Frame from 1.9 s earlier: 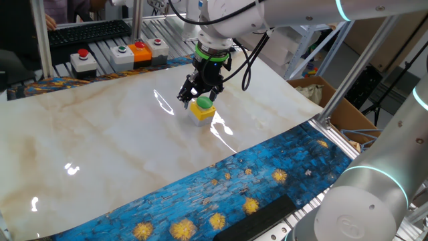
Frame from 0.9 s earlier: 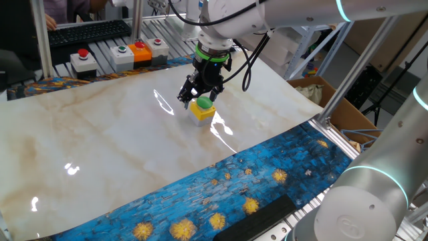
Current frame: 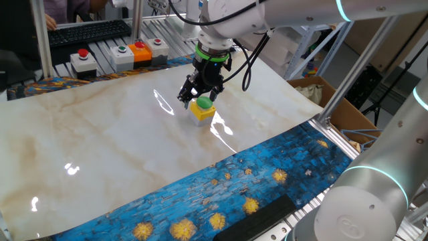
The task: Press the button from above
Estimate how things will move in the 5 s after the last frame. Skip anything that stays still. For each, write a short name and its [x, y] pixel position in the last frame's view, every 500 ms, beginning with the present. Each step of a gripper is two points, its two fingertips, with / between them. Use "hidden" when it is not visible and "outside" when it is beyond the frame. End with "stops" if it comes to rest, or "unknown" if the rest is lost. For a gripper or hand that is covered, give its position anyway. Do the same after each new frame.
gripper: [184, 108]/[210, 101] [184, 108]/[210, 101] [185, 108]/[208, 104] [192, 108]/[200, 107] [196, 108]/[196, 108] [196, 108]/[196, 108] [195, 102]/[195, 102] [197, 99]/[197, 99] [199, 97]/[199, 97] [201, 95]/[201, 95] [203, 93]/[203, 93]

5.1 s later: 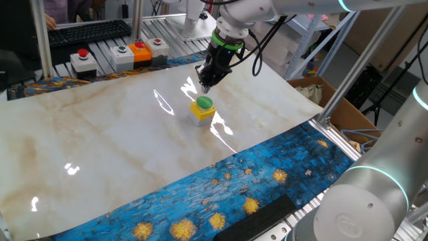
gripper: [203, 92]/[203, 92] [203, 89]/[203, 89] [204, 87]/[204, 87] [206, 85]/[206, 85] [206, 83]/[206, 83] [206, 82]/[206, 82] [207, 79]/[207, 79] [207, 77]/[207, 77] stops

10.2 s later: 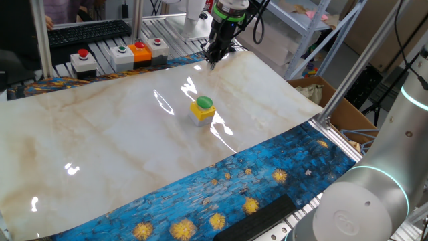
gripper: [209, 69]/[209, 69] [209, 69]/[209, 69] [209, 69]/[209, 69] [209, 69]/[209, 69] [213, 51]/[213, 51] [215, 48]/[215, 48] [212, 60]/[212, 60] stops

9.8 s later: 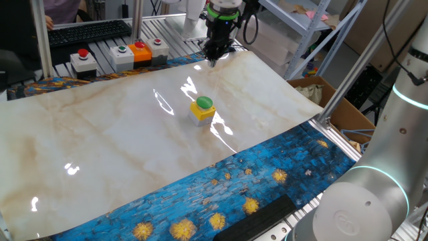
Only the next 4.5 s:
gripper: [210, 66]/[210, 66] [207, 69]/[207, 69] [207, 70]/[207, 70] [206, 73]/[206, 73] [205, 75]/[205, 75] [203, 77]/[203, 77] stops

